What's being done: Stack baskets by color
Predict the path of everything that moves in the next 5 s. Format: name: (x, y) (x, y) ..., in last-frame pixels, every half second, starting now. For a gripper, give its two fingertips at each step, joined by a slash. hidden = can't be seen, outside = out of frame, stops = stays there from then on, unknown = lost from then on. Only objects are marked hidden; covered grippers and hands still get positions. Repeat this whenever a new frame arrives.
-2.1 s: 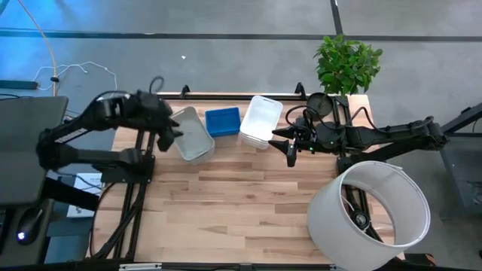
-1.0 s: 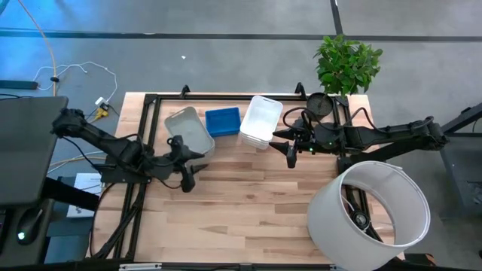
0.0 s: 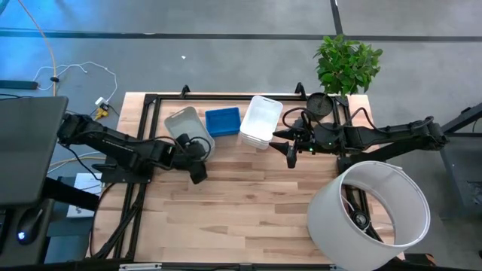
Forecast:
gray basket stack: (190, 135) (191, 136) (194, 139) (195, 140) (196, 142) (196, 142) (196, 142) (196, 142) (193, 146) stops
robot's left gripper: (202, 152)/(206, 160) (205, 154)/(205, 155) (204, 151)/(204, 151) (205, 156)/(205, 156) (204, 151)/(207, 159) (201, 125)/(204, 135) (194, 128)/(195, 131) (197, 145)/(197, 145) (187, 149)/(187, 149) (189, 134)/(189, 134) (197, 115)/(197, 115)
robot's right gripper: (270, 143)/(273, 135) (270, 143)/(273, 135) (270, 144)/(273, 135) (270, 144)/(273, 135) (270, 144)/(273, 135) (269, 142)/(273, 134) (269, 140)/(272, 132) (263, 141)/(267, 133) (259, 145)/(262, 138) (259, 138)/(263, 132) (266, 122)/(267, 121)

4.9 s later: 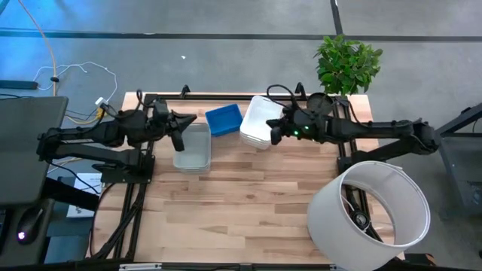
white basket stack: (261, 122) (261, 122) (261, 122) (268, 126) (272, 128) (273, 128) (273, 128) (277, 130) (281, 131) stops
robot's left gripper: (197, 116)/(197, 116) (199, 118)/(199, 118) (199, 118)/(199, 118) (200, 119)/(200, 119) (200, 120)/(200, 120) (200, 120)/(200, 120) (200, 120)/(200, 120) (200, 120)/(200, 120) (200, 119)/(200, 119) (229, 126)/(229, 126) (239, 124)/(239, 124)
robot's right gripper: (266, 123)/(266, 123) (261, 129)/(261, 129) (269, 128)/(269, 128) (281, 134)/(281, 134) (290, 139)/(290, 139) (292, 138)/(292, 138) (280, 134)/(280, 134) (292, 137)/(292, 137) (305, 138)/(305, 138) (299, 131)/(299, 131) (295, 130)/(295, 130)

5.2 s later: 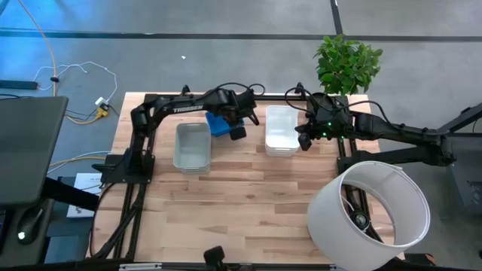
blue basket stack: (225, 120) (226, 121) (228, 124) (235, 133) (242, 141) (244, 142) (243, 143) (239, 147) stops
robot's left gripper: (237, 121)/(237, 121) (236, 121)/(236, 121) (240, 128)/(240, 128) (247, 144)/(247, 144) (249, 146)/(249, 146) (229, 140)/(229, 140) (227, 150)/(227, 150) (227, 152)/(227, 152) (237, 124)/(237, 124) (204, 119)/(204, 119) (200, 130)/(200, 130)
robot's right gripper: (295, 130)/(295, 129) (295, 129)/(295, 129) (294, 128)/(294, 128) (294, 128)/(294, 128) (294, 128)/(294, 128) (294, 128)/(294, 128) (294, 126)/(294, 126) (294, 126)/(294, 126) (292, 127)/(292, 127) (282, 133)/(282, 133) (280, 136)/(280, 136)

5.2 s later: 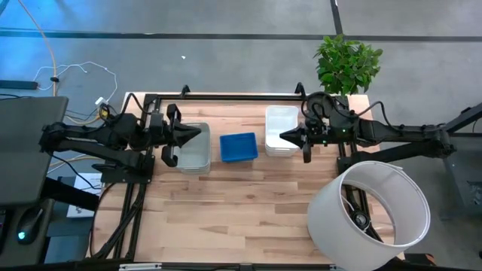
robot's left gripper: (201, 130)/(201, 130) (199, 129)/(199, 129) (192, 139)/(192, 139) (185, 144)/(185, 144) (184, 147)/(184, 147) (190, 153)/(190, 153) stops
robot's right gripper: (280, 136)/(280, 136) (280, 136)/(280, 136) (281, 139)/(281, 139) (282, 140)/(282, 140) (282, 140)/(282, 140) (281, 141)/(281, 141) (284, 139)/(284, 139) (292, 141)/(292, 141) (301, 153)/(301, 153) (310, 154)/(310, 154) (309, 156)/(309, 156)

